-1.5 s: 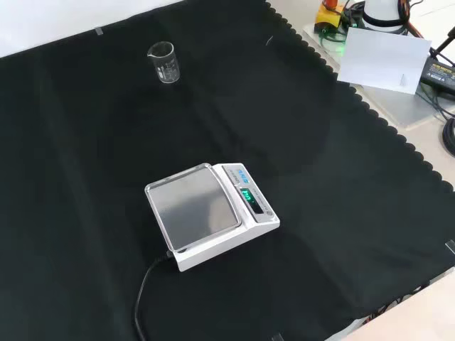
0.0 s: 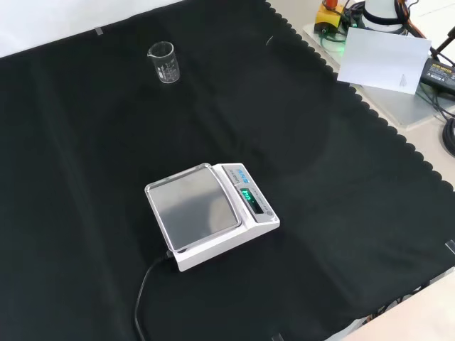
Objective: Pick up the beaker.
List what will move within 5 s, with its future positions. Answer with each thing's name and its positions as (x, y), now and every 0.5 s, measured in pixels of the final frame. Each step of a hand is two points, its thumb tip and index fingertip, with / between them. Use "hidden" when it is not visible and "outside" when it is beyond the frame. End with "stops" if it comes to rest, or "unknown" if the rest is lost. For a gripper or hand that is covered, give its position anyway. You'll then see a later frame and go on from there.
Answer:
white robot hand: outside outside outside (162, 5)/(218, 12) (153, 27)/(208, 40) (147, 36)/(201, 50) (134, 37)/(185, 52) (124, 42)/(174, 55) (129, 52)/(177, 65) (133, 57)/(179, 68) (140, 61)/(182, 72)

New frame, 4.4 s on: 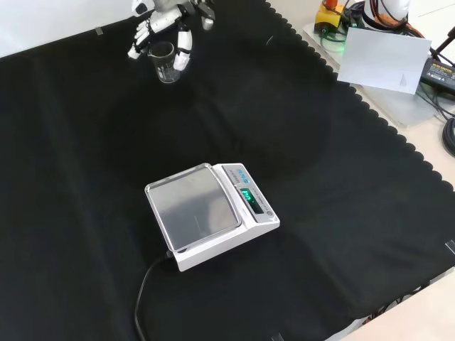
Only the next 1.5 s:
white robot hand: (132, 56)/(178, 67) (136, 60)/(182, 72) (154, 64)/(180, 71) (153, 62)/(178, 70)

